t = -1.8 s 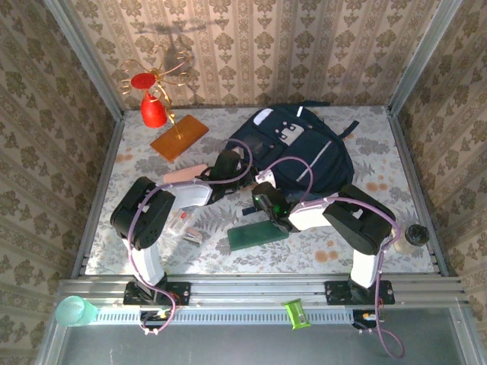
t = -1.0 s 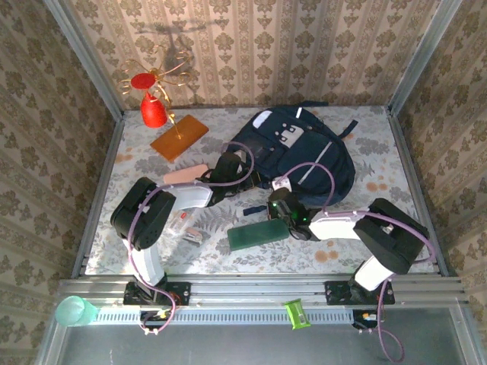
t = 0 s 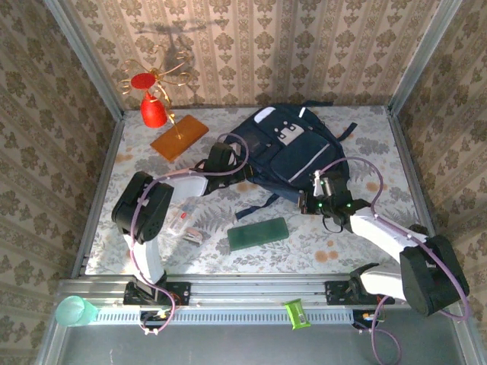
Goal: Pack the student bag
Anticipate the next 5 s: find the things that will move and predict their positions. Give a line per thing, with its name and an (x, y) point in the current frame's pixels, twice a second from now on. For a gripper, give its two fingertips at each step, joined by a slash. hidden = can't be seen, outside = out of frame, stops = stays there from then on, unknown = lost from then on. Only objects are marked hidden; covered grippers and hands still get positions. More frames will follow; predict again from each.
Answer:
navy blue backpack: (289, 151) (284, 148) (280, 147) (279, 146) (276, 150) (272, 150) (270, 150) (269, 152) (268, 154) stops
robot's left gripper: (253, 166)/(253, 166) (242, 154)/(255, 158) (276, 172)/(281, 188) (283, 180)/(283, 181) (270, 176)/(270, 177) (274, 169)/(277, 185) (291, 181)/(291, 185) (276, 181)/(276, 182) (269, 171)/(273, 185) (293, 176)/(295, 185) (286, 183)/(286, 184)
robot's right gripper: (300, 201)/(301, 201) (292, 198)/(293, 198) (289, 196)/(290, 196) (292, 196)/(292, 196) (308, 194)/(309, 194) (297, 192)/(297, 193) (293, 192)/(294, 192) (306, 189)/(307, 189) (303, 190)/(304, 190) (298, 189)/(298, 189) (303, 187)/(304, 187)

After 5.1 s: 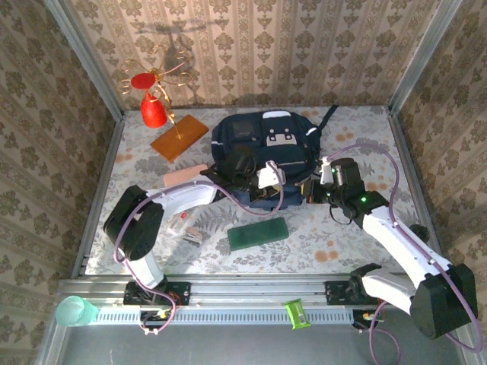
robot's left gripper: (283, 183)/(283, 183) (282, 177)/(282, 178) (272, 172)/(272, 172) (263, 166)/(263, 167) (279, 158)/(283, 175) (291, 169)/(294, 184) (289, 175)/(289, 176) (283, 167)/(283, 168) (274, 165)/(274, 166) (275, 169)/(275, 170) (275, 170)/(275, 171)
robot's right gripper: (304, 186)/(305, 186) (312, 182)/(313, 182) (320, 177)/(321, 177) (316, 173)/(316, 173) (304, 175)/(304, 175) (301, 176)/(301, 176) (308, 175)/(309, 175) (322, 170)/(322, 170) (301, 172)/(308, 171) (287, 173)/(296, 171) (284, 173)/(290, 171)

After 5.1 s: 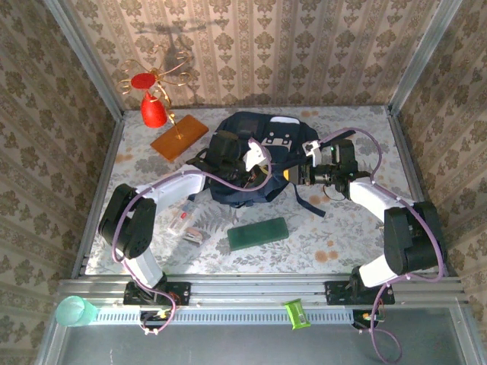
robot's right gripper: (284, 173)/(289, 172) (284, 177)/(288, 175) (284, 176)/(287, 175) (289, 176)/(290, 175) (296, 173)/(296, 173) (316, 173)/(316, 173) (289, 178)/(298, 176) (282, 176)/(287, 173) (284, 176)/(284, 175) (287, 174)/(288, 174) (293, 172)/(294, 172)

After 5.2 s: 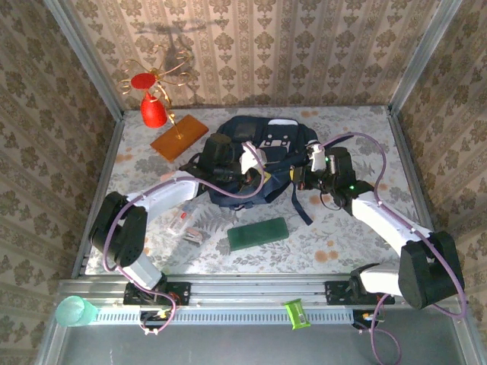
navy blue backpack: (260, 160) (261, 160) (261, 160) (264, 158) (268, 155) (276, 158) (277, 158) (279, 158) (288, 156) stops
robot's left gripper: (272, 170)/(272, 171) (273, 173)/(274, 174) (274, 174)/(274, 175) (272, 173)/(273, 174) (275, 171)/(276, 172) (315, 169)/(318, 178) (246, 142)/(259, 149) (245, 161)/(257, 163) (259, 146)/(269, 148) (238, 142)/(252, 145) (249, 183)/(263, 185)
robot's right gripper: (295, 172)/(295, 172) (290, 180)/(290, 180) (292, 181)/(293, 181) (317, 175)/(318, 175) (318, 167)/(324, 169) (344, 155)/(359, 159) (296, 170)/(312, 170) (283, 189)/(297, 189) (253, 191)/(264, 191) (312, 165)/(327, 170) (331, 161)/(341, 169)

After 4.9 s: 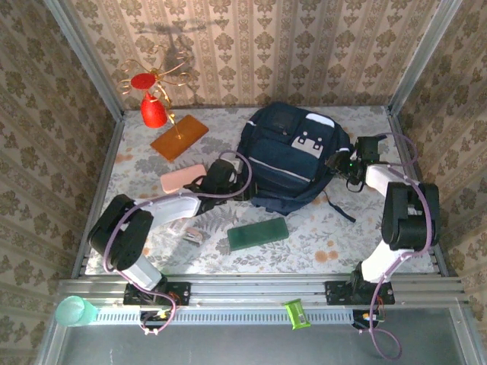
robot's left gripper: (243, 181)/(257, 183) (251, 175)/(263, 176) (237, 140)/(249, 140) (228, 139)/(243, 140) (288, 167)/(298, 172) (301, 169)/(307, 174) (304, 174)/(310, 180) (306, 175)/(307, 176) (304, 173)/(304, 173) (300, 171)/(303, 174) (299, 169)/(304, 173)
robot's right gripper: (332, 163)/(344, 172) (329, 170)/(331, 173) (287, 182)/(295, 186) (329, 168)/(345, 176) (321, 178)/(333, 188) (321, 182)/(329, 188) (320, 183)/(328, 189) (320, 184)/(327, 190) stops

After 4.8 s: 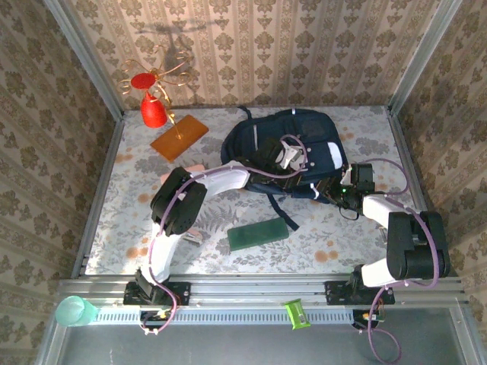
robot's left gripper: (299, 171)/(303, 174) (301, 172)/(306, 177) (302, 175)/(305, 177) (302, 172)/(303, 173) (302, 173)/(304, 174) (301, 176)/(303, 177) (300, 175)/(304, 178) (303, 172)/(309, 178) (303, 176)/(310, 186) (296, 174)/(304, 185) (286, 176)/(295, 184)

